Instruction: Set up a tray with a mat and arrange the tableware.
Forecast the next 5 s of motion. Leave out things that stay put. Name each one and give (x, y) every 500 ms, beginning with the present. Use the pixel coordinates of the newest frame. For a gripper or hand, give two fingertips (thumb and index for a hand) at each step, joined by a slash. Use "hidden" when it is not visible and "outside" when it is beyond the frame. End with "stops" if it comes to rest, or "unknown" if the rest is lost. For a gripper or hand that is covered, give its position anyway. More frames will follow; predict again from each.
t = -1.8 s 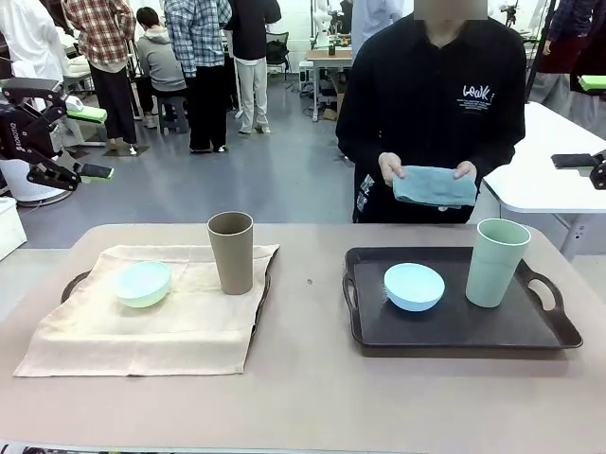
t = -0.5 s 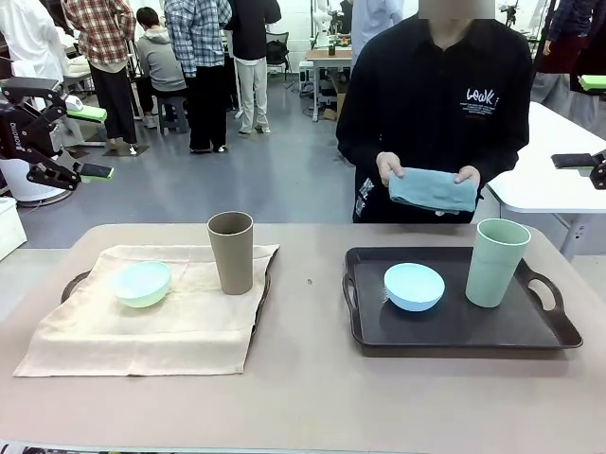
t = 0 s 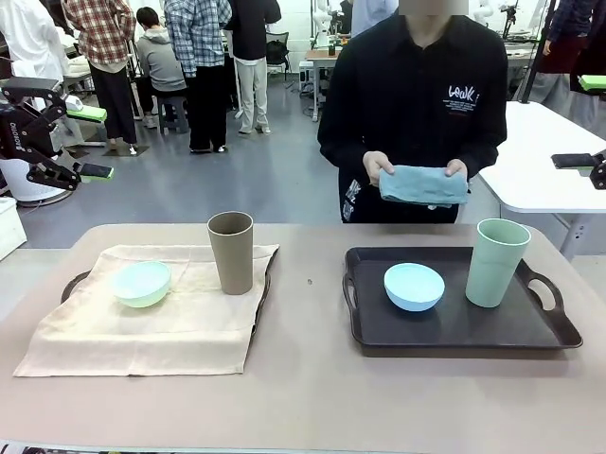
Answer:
teal cloth mat: (423, 185) (422, 174) (420, 175) (418, 176) (416, 177) (414, 178) (412, 179) (417, 183) (423, 176) (423, 171) (417, 164)
hand on the left: (392, 172)/(383, 182) (387, 178)/(382, 187) (391, 169)/(386, 178) (396, 161)/(391, 169) (400, 152)/(396, 161) (404, 144)/(401, 152) (408, 135)/(405, 143) (394, 135)/(391, 144) (370, 143)/(367, 153) (351, 140)/(347, 149) (347, 131)/(343, 139)
hand on the right: (447, 174)/(456, 181) (443, 149)/(454, 156) (440, 148)/(449, 155) (437, 146)/(444, 153) (433, 145)/(439, 152) (430, 143)/(435, 150) (427, 141)/(430, 149) (445, 141)/(449, 148) (469, 139)/(476, 145) (489, 130)/(501, 137) (493, 129)/(506, 137)
robot's left gripper: (105, 120)/(112, 173) (205, 94)/(188, 124) (239, 101)/(214, 119) (284, 125)/(256, 133) (345, 150)/(310, 147) (325, 143)/(291, 142) (380, 220)/(333, 216) (389, 244)/(342, 242) (415, 236)/(368, 239) stops
robot's right gripper: (556, 159)/(583, 85) outside outside outside outside outside outside outside outside outside outside

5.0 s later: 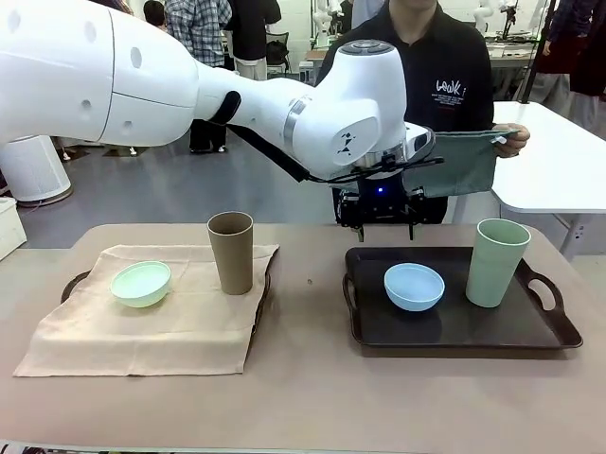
teal cloth mat: (417, 164) (417, 175) (400, 147) (399, 145) (402, 151) (404, 151) (405, 156) (408, 160) (410, 163) stops
hand on the left: (347, 131)/(343, 139) (367, 99)/(365, 109) (395, 54)/(397, 61) (414, 66)/(413, 75) (421, 84)/(418, 92) (420, 81)/(419, 90) (423, 91)/(418, 96) (419, 92)/(414, 99) (412, 93)/(408, 101) (393, 91)/(388, 98) (375, 88)/(368, 95)
hand on the right: (493, 129)/(506, 137) (489, 183)/(494, 190) (430, 199)/(437, 206) (431, 162)/(428, 180) (421, 95)/(419, 102) (423, 91)/(419, 97) (425, 97)/(422, 105) (425, 98)/(423, 106) (428, 98)/(428, 106) (446, 98)/(446, 106) (465, 98)/(464, 106)
robot's left gripper: (411, 236)/(364, 238) (411, 236)/(364, 239) (411, 237)/(364, 239) (413, 243)/(367, 244) (414, 246)/(367, 247) (414, 246)/(368, 247) (414, 246)/(368, 247) (413, 251)/(367, 252) (409, 257)/(364, 258) (408, 266)/(364, 265) (406, 268)/(362, 268)
robot's right gripper: outside (584, 185)/outside (553, 189)/(580, 213) (544, 222)/(593, 245) (551, 231)/(601, 251) (524, 232)/(561, 252) (510, 236)/(546, 257) (497, 238)/(535, 258) (493, 246)/(534, 266) (479, 249)/(518, 269) (466, 252)/(505, 273)

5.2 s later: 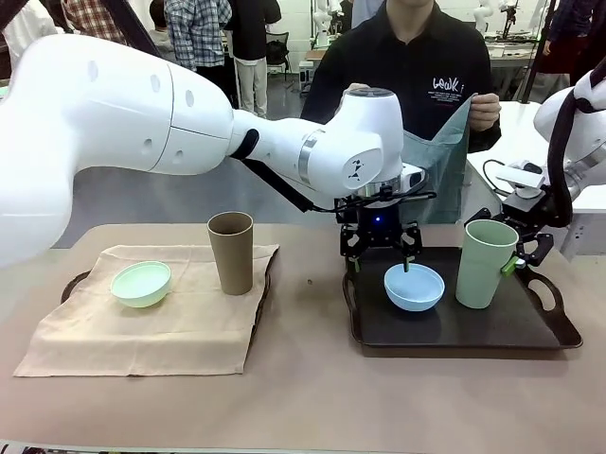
light blue bowl: (414, 287) (414, 287) (414, 285) (416, 282) (419, 274) (428, 243) (437, 211) (445, 186) stops
tall green cup: (485, 263) (484, 264) (486, 265) (490, 264) (500, 259) (531, 232) (562, 205) (587, 184) stops
teal cloth mat: (410, 167) (413, 167) (412, 166) (404, 162) (400, 162) (412, 176) (424, 189) (437, 210) (453, 259) (466, 305) (467, 320)
hand on the left: (367, 87)/(360, 94) (355, 90)/(350, 99) (347, 87)/(345, 97) (346, 74)/(346, 83) (345, 72)/(347, 81) (344, 109)/(346, 120) (343, 147)/(345, 159) (344, 192)/(346, 205) (353, 265)/(357, 278) (360, 321)/(361, 336) (357, 279)/(346, 298)
hand on the right: (472, 98)/(472, 106) (491, 100)/(486, 107) (500, 106)/(493, 113) (494, 119)/(489, 126) (493, 133)/(489, 140) (512, 147)/(512, 156) (532, 162)/(534, 171) (551, 188)/(557, 198) (569, 257)/(581, 269) (579, 310)/(599, 326) (541, 276)/(561, 289)
robot's left gripper: (405, 269)/(361, 269) (407, 277)/(366, 278) (390, 286)/(383, 286) (391, 285)/(384, 285) (391, 282)/(389, 282) (402, 244)/(400, 244) (410, 188)/(408, 188) (409, 193)/(406, 193) stops
robot's right gripper: (463, 253)/(503, 273) (464, 256)/(498, 273) (467, 257)/(497, 273) (478, 264)/(489, 270) (475, 252)/(513, 271) (514, 208)/(553, 229) (575, 164)/outside stops

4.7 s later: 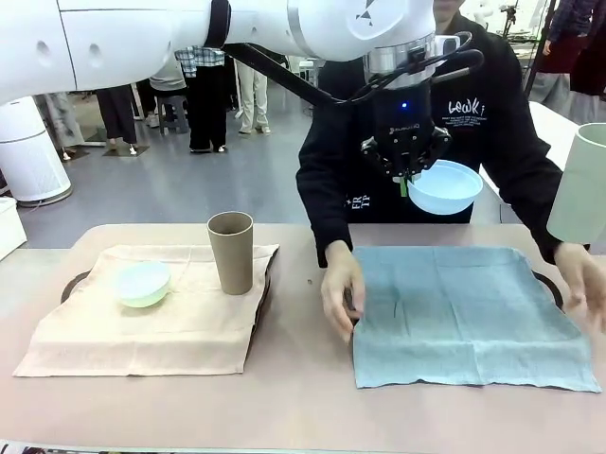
light blue bowl: (445, 187) (445, 187) (445, 187) (444, 188) (418, 236) (412, 249) (407, 265) (411, 272) (412, 278) stops
tall green cup: (587, 184) (587, 184) (587, 184) (587, 184) (543, 224) (537, 235) (511, 253) (498, 257) (496, 260) (497, 263) (502, 264)
hand on the left: (359, 316)/(349, 336) (355, 254)/(344, 273) (347, 239)/(341, 251) (347, 220)/(341, 227) (344, 219)/(337, 225) (342, 219)/(335, 225) (339, 219)/(331, 225) stops
hand on the right: (570, 305)/(597, 326) (522, 256)/(536, 265) (504, 238)/(517, 241) (475, 215)/(476, 224) (445, 218)/(450, 224) (445, 220)/(451, 225) (440, 221)/(446, 226) (435, 221)/(441, 226) stops
robot's left gripper: (410, 193)/(407, 193) (410, 193)/(407, 193) (410, 193)/(407, 193) (410, 193)/(407, 193) (385, 240)/(382, 240) (385, 244)/(383, 244) (377, 271)/(375, 271) (385, 272)/(383, 272) (386, 281)/(384, 281) (402, 281)/(368, 279) (391, 284)/(367, 282)
robot's right gripper: (572, 168)/outside (572, 168)/outside (573, 168)/outside (573, 168)/outside (522, 212)/(562, 237) (521, 213)/(561, 239) (489, 245)/(522, 268) (480, 245)/(511, 266) (478, 248)/(508, 270) (477, 251)/(512, 276) (485, 254)/(520, 277)

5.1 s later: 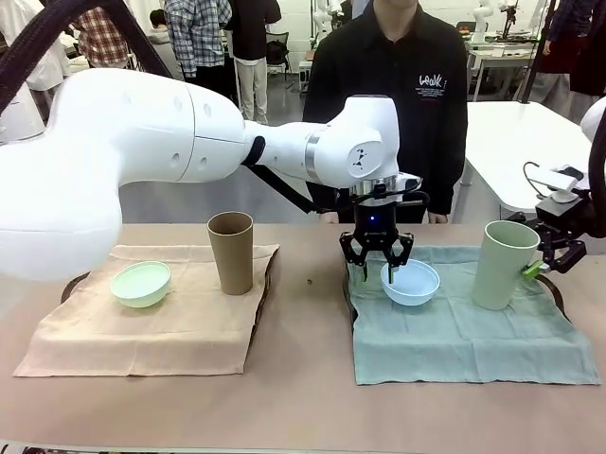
robot's left gripper: (391, 282)/(367, 280) (403, 270)/(378, 268) (404, 243)/(377, 242) (360, 215)/(332, 210) (301, 174)/(269, 171) (303, 182)/(272, 179) (306, 177)/(275, 175) (299, 150)/(268, 150) (258, 143)/(209, 140) (265, 84)/(228, 116) (208, 100)/(182, 142)
robot's right gripper: (489, 254)/(524, 276) (517, 249)/(551, 271) (561, 233)/(595, 252) outside outside outside outside outside outside/(596, 155) (604, 144)/(600, 122) outside

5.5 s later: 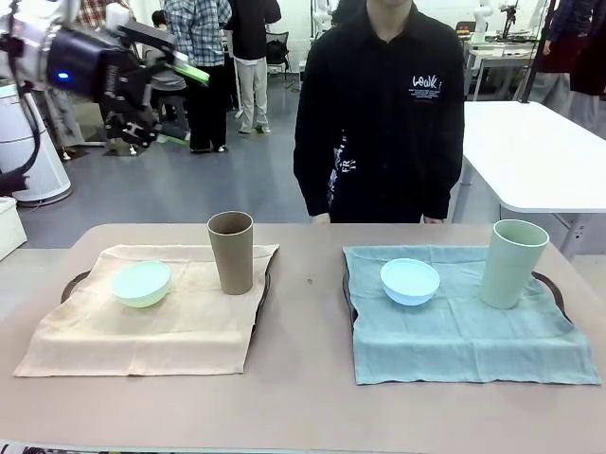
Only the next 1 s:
robot's left gripper: (206, 84)/(189, 137) (45, 54)/(61, 127) (52, 97)/(60, 162)

